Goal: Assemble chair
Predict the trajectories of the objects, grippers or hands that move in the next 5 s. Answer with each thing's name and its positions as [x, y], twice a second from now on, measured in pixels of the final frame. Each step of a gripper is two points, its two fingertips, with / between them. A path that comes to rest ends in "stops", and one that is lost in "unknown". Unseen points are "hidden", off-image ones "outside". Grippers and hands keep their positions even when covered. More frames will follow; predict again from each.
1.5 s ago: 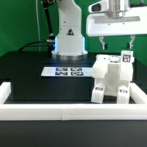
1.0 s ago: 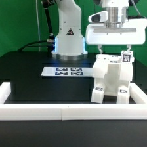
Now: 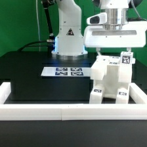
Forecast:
white chair assembly: [112, 79] [112, 79] [112, 80] [112, 81] [111, 81] [111, 81] stops
gripper: [104, 60]/[124, 61] [99, 64]/[118, 64] [96, 64]/[116, 64] [91, 66]/[111, 67] [90, 72]/[109, 73] [94, 71]/[113, 71] [97, 66]/[117, 67] [96, 64]/[115, 64] [94, 64]/[113, 64] [92, 70]/[111, 71] [91, 73]/[110, 74]

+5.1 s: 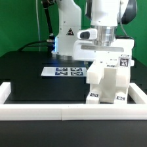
white cube nut with markers: hidden hidden hidden hidden hidden [105, 60] [105, 59] [104, 58] [104, 58] [105, 56] [105, 53]
gripper: [91, 74]/[110, 75] [93, 75]/[106, 76] [95, 75]/[103, 76] [96, 70]/[104, 71] [98, 64]/[106, 64] [99, 60]/[108, 60] [101, 56]/[109, 56] [101, 55]/[109, 55] [100, 57]/[108, 56] [100, 54]/[109, 54] [101, 52]/[109, 52]

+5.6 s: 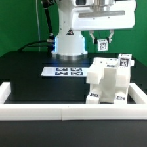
white cube nut with markers: [102, 45] [106, 40] [106, 42] [108, 41] [100, 45] [99, 47] [98, 52] [98, 54] [97, 56] stops
gripper: [98, 44]/[107, 44] [101, 38]/[110, 37] [100, 41]/[110, 41] [101, 40]/[112, 39] [94, 43]/[104, 42] [91, 45]/[102, 45] [91, 49]/[102, 49] [90, 52]/[101, 52] [90, 54]/[101, 53] stops

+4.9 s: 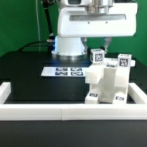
gripper: [90, 54]/[101, 53] [90, 53]/[101, 54] [92, 53]/[102, 54] [94, 53]/[103, 54] [97, 53]/[104, 54] [98, 52]/[104, 54] [94, 51]/[109, 55] [90, 52]/[111, 54] [88, 53]/[112, 53] [85, 54]/[108, 52] [85, 57]/[105, 54]

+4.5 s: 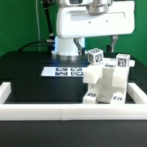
white chair assembly: [107, 81] [107, 81] [107, 81] [107, 81] [108, 81] [108, 81] [109, 81] [109, 81] stops
gripper: [85, 54]/[108, 52] [85, 57]/[105, 54] [90, 56]/[102, 54] [91, 56]/[101, 55] [91, 56]/[102, 55] [91, 55]/[102, 56] [92, 55]/[102, 56] [94, 55]/[101, 56] [96, 55]/[101, 57] [93, 54]/[107, 58] [88, 55]/[111, 57]

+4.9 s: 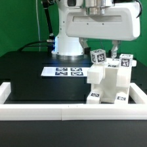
white chair assembly: [110, 81] [110, 81] [110, 81] [110, 81] [110, 81] [111, 81] [111, 81] [112, 81] [114, 81] stops
white cube nut with markers: [98, 57] [98, 57] [98, 57] [98, 57] [98, 57] [99, 57] [99, 57] [100, 57] [101, 57] stops
gripper: [89, 54]/[110, 57] [87, 55]/[111, 56] [86, 56]/[111, 55] [92, 56]/[104, 55] [93, 56]/[104, 55] [93, 55]/[103, 56] [94, 55]/[103, 56] [97, 55]/[103, 57] [99, 55]/[103, 57] [101, 55]/[103, 57] [96, 54]/[110, 58]

